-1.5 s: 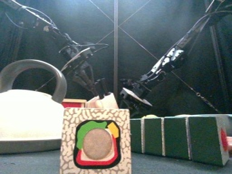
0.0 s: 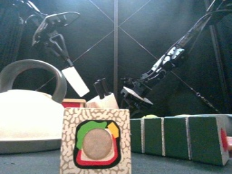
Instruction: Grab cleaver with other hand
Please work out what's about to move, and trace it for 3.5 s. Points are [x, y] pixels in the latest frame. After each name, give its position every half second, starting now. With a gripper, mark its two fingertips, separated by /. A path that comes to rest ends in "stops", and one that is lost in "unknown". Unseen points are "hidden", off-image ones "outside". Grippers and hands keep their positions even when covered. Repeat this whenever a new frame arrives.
toy cleaver with white blade and black handle: [74, 78] [73, 68] [72, 58] [71, 48] [69, 48] [70, 54] [70, 58] [69, 60]
left gripper: [67, 63]/[70, 61] [63, 55]/[66, 52] [59, 46]/[61, 43] [55, 37]/[57, 34] [54, 38]/[56, 35] [56, 44]/[57, 41] [55, 47]/[57, 44] [55, 49]/[56, 46]
right gripper: [116, 115]/[123, 121] [115, 96]/[121, 103] [114, 78]/[120, 85] [113, 59]/[119, 66] [117, 57]/[124, 66] [101, 49]/[107, 59] [92, 52]/[95, 60] [84, 58]/[85, 64]

